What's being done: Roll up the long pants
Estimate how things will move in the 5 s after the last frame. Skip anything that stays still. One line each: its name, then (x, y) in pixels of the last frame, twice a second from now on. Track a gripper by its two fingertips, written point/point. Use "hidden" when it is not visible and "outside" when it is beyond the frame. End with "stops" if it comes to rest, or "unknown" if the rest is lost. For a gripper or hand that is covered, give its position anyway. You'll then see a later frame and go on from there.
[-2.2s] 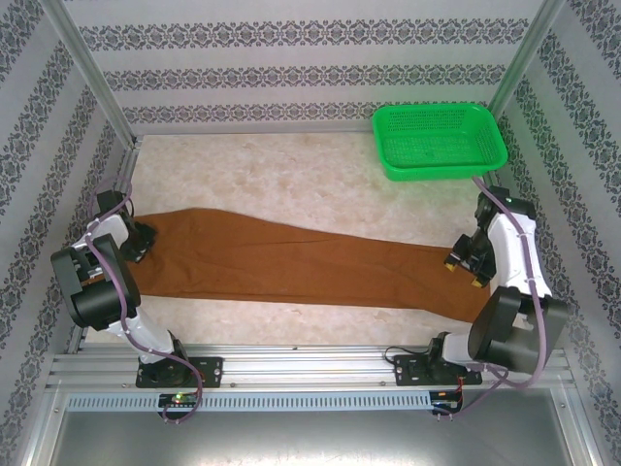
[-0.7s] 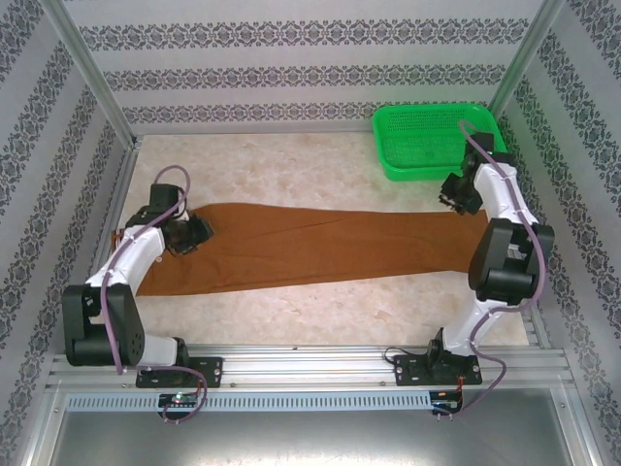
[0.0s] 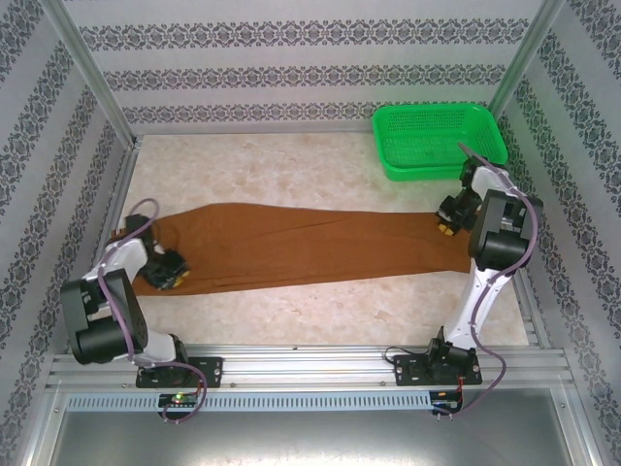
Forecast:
brown long pants: (289, 248) (289, 248) (289, 248) (293, 248) (296, 248) (296, 248) (297, 248) (300, 247) (306, 245) stops
robot's left gripper: (181, 280)/(186, 275) (190, 244)/(202, 235) (262, 238)/(269, 236) (254, 250)/(258, 248) (226, 232)/(238, 227) (243, 238)/(254, 236) (243, 244)/(254, 241) (244, 246)/(253, 244) stops
robot's right gripper: (445, 231)/(447, 233) (453, 233)/(455, 234) (444, 229)/(444, 229) (447, 227)/(447, 227) (470, 226)/(489, 241) (483, 222)/(502, 241) (487, 213)/(503, 230) (495, 219)/(495, 220) (501, 187)/(507, 193) (494, 217)/(513, 235) (502, 250)/(518, 270)

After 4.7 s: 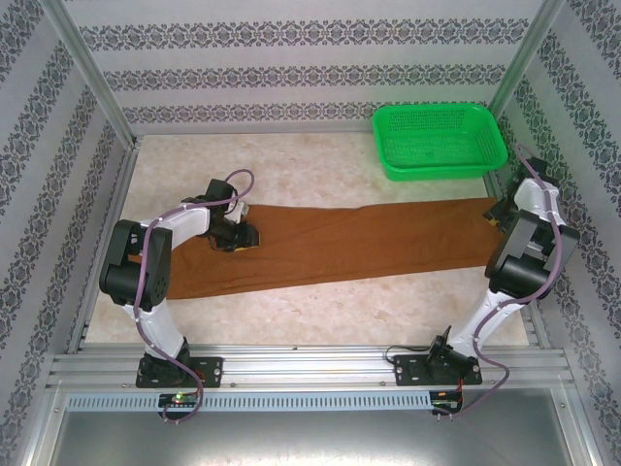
brown long pants: (306, 246) (306, 246) (305, 244) (278, 242) (278, 239) (278, 239) (290, 237) (302, 234) (302, 228) (278, 226) (265, 228)
robot's left gripper: (247, 247)/(257, 245) (248, 247)/(257, 245) (245, 248)/(254, 246) (209, 250)/(217, 244) (210, 245)/(217, 241) (210, 245)/(217, 240) (219, 242)/(226, 238) (269, 224)/(275, 222) (231, 186)/(243, 181) (193, 222)/(204, 214) (184, 227)/(195, 218)
robot's right gripper: (496, 225)/(515, 243) (496, 255)/(512, 275) (495, 250)/(509, 272) (486, 232)/(502, 253) (463, 218)/(480, 238) (466, 228)/(475, 236) (479, 236)/(480, 237) (527, 230)/(528, 232) (410, 177)/(412, 178) (241, 171)/(243, 171) (222, 219)/(252, 222)

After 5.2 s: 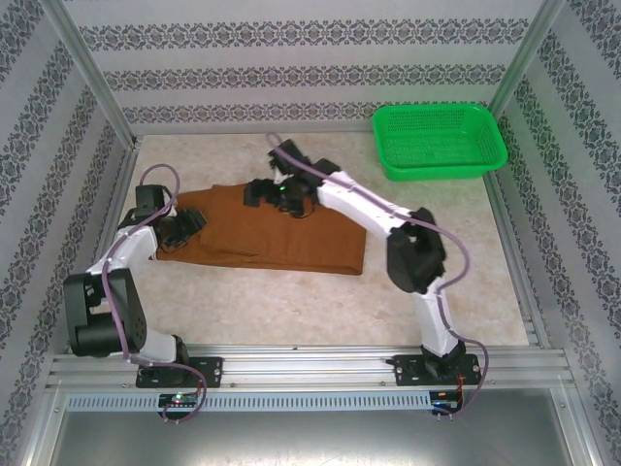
brown long pants: (264, 228) (264, 228) (266, 228) (261, 228) (251, 228) (251, 228) (251, 228) (267, 228) (291, 233) (301, 237) (301, 237)
robot's left gripper: (190, 232)/(202, 222) (201, 224)/(212, 217) (216, 223)/(217, 223) (193, 191)/(193, 191) (151, 214)/(164, 204) (197, 222)/(202, 220) (197, 229)/(208, 224) (230, 208)/(230, 208) (302, 194)/(302, 194) (277, 166)/(278, 166) (263, 236)/(265, 236)
robot's right gripper: (249, 203)/(280, 210) (277, 199)/(305, 208) (280, 200)/(308, 211) (308, 196)/(334, 210) (313, 194)/(339, 209) (320, 205)/(348, 215) (322, 202)/(346, 213) (343, 242)/(344, 242) (319, 302)/(329, 301) (334, 275)/(364, 284) (353, 274)/(356, 275)

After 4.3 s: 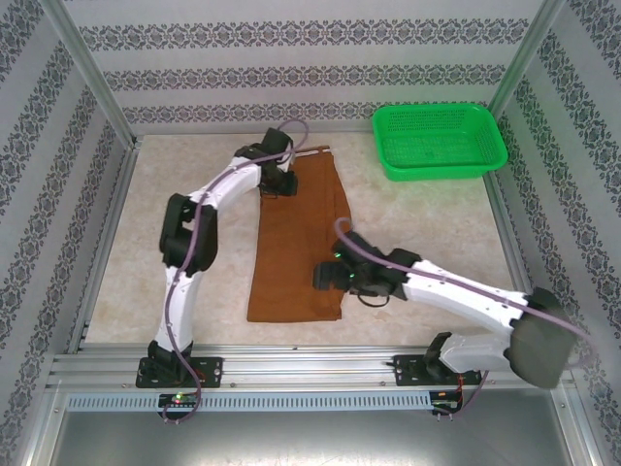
brown long pants: (301, 237) (301, 237) (302, 237) (302, 237) (302, 237) (302, 236) (311, 231) (321, 230) stops
robot's left gripper: (284, 190)/(292, 191) (261, 206)/(261, 206) (261, 281)/(277, 289) (278, 305)/(289, 320) (289, 301)/(298, 319) (291, 313)/(296, 327) (325, 311)/(325, 312) (339, 301)/(339, 302) (346, 287)/(346, 287) stops
robot's right gripper: (320, 280)/(353, 284) (349, 274)/(349, 275) (343, 274)/(363, 278) (347, 271)/(368, 276) (360, 272)/(380, 279) (358, 275)/(378, 282) (373, 271)/(391, 279) (390, 263)/(408, 274) (379, 254)/(396, 267) (368, 256)/(385, 270) (362, 260)/(380, 275)

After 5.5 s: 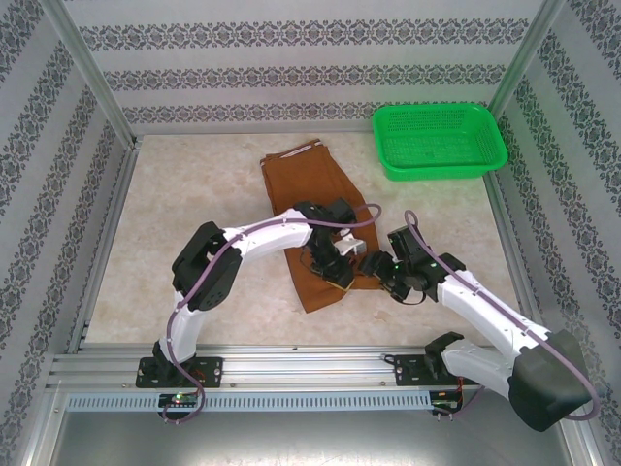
robot's left gripper: (346, 289)/(347, 289) (309, 292)/(319, 309) (307, 294)/(314, 317) (315, 300)/(321, 324) (319, 302)/(323, 324) (319, 302)/(323, 323) (324, 297)/(324, 298) (327, 301)/(328, 301) (335, 286)/(336, 286) (339, 285)/(339, 285) (328, 283)/(337, 283)
robot's right gripper: (363, 271)/(382, 287) (376, 282)/(397, 299) (372, 279)/(392, 296) (370, 278)/(390, 295) (369, 276)/(389, 293) (369, 275)/(389, 293) (369, 271)/(387, 288) (372, 265)/(391, 283) (379, 262)/(397, 278) (373, 262)/(385, 273) (370, 257)/(371, 258)

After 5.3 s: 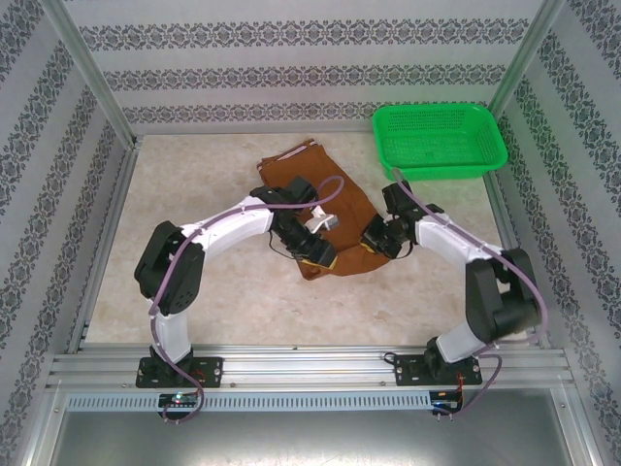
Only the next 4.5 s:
brown long pants: (322, 211) (319, 205) (318, 203) (317, 204) (317, 205) (316, 209) (314, 216) (313, 223) (310, 226) (304, 224)
robot's left gripper: (322, 264)/(332, 267) (320, 262)/(329, 269) (346, 245)/(354, 252) (343, 242)/(351, 248) (321, 253)/(327, 256) (324, 255)/(330, 257) (322, 269)/(328, 270) (326, 272)/(332, 273) (328, 279)/(334, 280) (313, 281)/(321, 296)
robot's right gripper: (365, 245)/(365, 245) (355, 241)/(355, 242) (353, 240)/(354, 240) (353, 240)/(353, 240) (353, 230)/(360, 237) (359, 239)/(377, 250) (357, 256)/(375, 267) (362, 270)/(380, 281) (362, 273)/(366, 276) (359, 269)/(360, 270)

